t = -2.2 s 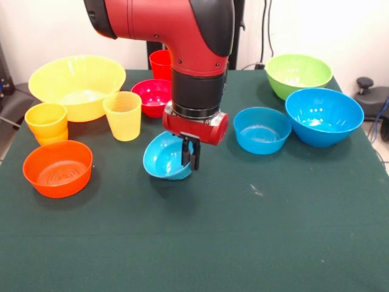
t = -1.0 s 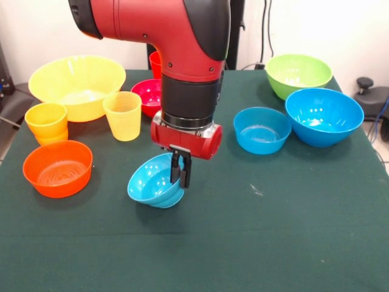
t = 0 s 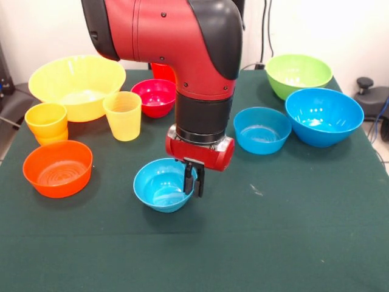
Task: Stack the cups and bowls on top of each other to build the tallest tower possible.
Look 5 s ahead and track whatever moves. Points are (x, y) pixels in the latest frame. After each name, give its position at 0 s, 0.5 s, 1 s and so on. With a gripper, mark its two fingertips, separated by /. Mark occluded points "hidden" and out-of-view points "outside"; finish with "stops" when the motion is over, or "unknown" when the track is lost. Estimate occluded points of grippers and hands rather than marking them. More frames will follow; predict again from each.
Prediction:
gripper: (193, 196)/(193, 196) (194, 196)/(194, 196) (197, 196)/(193, 195) (211, 196)/(189, 189) (214, 189)/(193, 183) (218, 171)/(196, 165) (231, 153)/(209, 147) (250, 139)/(227, 134) (276, 128)/(254, 123) (307, 119)/(284, 115) (317, 116)/(295, 111)

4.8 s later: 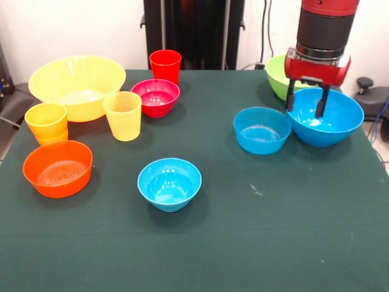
large blue bowl: (324, 116) (324, 116) (324, 116) (324, 116) (324, 116) (320, 115) (312, 110) (310, 97) (311, 97) (314, 103) (317, 111)
gripper: (315, 118)/(293, 112) (312, 117)/(290, 112) (300, 121)/(280, 115) (296, 117)/(277, 111) (291, 111)/(272, 106) (290, 107)/(272, 102) (293, 111)/(276, 107) (292, 114)/(275, 110) (293, 114)/(275, 110) (301, 108)/(284, 104) (321, 93)/(303, 89)

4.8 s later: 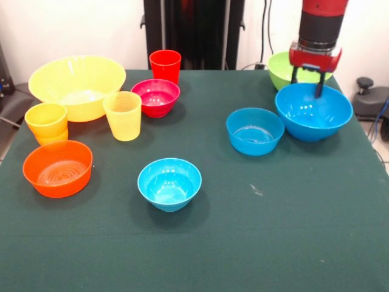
large blue bowl: (314, 112) (321, 111) (322, 111) (317, 111) (309, 109) (304, 105) (297, 102) (297, 104) (307, 111) (316, 118) (321, 122)
green bowl: (300, 74) (300, 74) (300, 74) (300, 74) (299, 73) (297, 72) (294, 70) stops
gripper: (314, 98)/(297, 94) (329, 87)/(310, 84) (331, 83)/(311, 79) (328, 83)/(308, 79) (305, 89)/(288, 84) (279, 100)/(263, 93) (269, 102)/(254, 95) (274, 103)/(259, 96) (292, 102)/(275, 95) (300, 108)/(283, 101) (301, 114)/(284, 107)

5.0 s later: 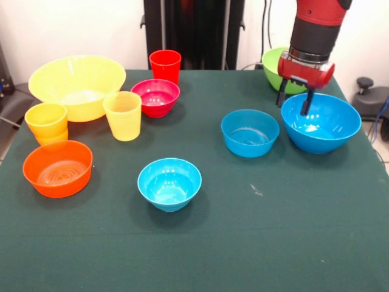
large blue bowl: (321, 122) (321, 122) (321, 122) (322, 123) (318, 127) (318, 127) (317, 127) (312, 126) (307, 123) (309, 118) (299, 117)
shallow translucent blue bowl: (250, 133) (250, 133) (250, 133) (250, 133) (250, 133) (250, 133) (249, 133) (246, 133) (242, 133) stops
gripper: (301, 115)/(283, 108) (298, 116)/(281, 109) (298, 116)/(280, 109) (285, 114)/(281, 112) (282, 113)/(282, 113) (282, 113)/(282, 113) (281, 112)/(281, 112) (278, 105)/(278, 105) (274, 97)/(274, 97) (277, 94)/(277, 94) (273, 89)/(273, 89)

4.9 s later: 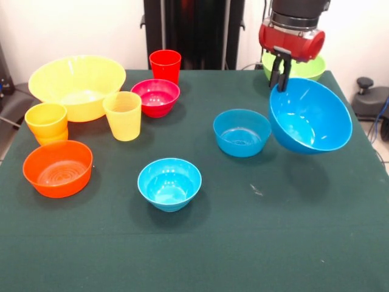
large blue bowl: (310, 116) (274, 119) (232, 128) (214, 138) (213, 144) (209, 153) (196, 165) (188, 172) (195, 170) (191, 162) (181, 147)
gripper: (277, 91)/(277, 91) (250, 90)/(250, 90) (198, 99)/(198, 99) (175, 111)/(175, 111) (179, 116)/(179, 116) (175, 125)/(175, 125) (161, 140)/(161, 140) (153, 147)/(153, 147) (159, 146)/(159, 146) (159, 144)/(159, 144) (143, 122)/(143, 122)

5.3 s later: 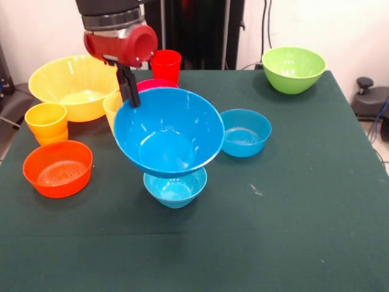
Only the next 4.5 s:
large blue bowl: (169, 132) (163, 124) (172, 122) (188, 124) (196, 125) (199, 136) (192, 156) (191, 172) (194, 173) (191, 170)
gripper: (131, 105)/(131, 105) (129, 98)/(129, 98) (137, 98)/(137, 98) (153, 102)/(153, 102) (159, 104)/(159, 104) (160, 117)/(160, 117) (152, 136)/(152, 136) (153, 148)/(153, 148) (156, 151)/(156, 151) (153, 148)/(153, 148)

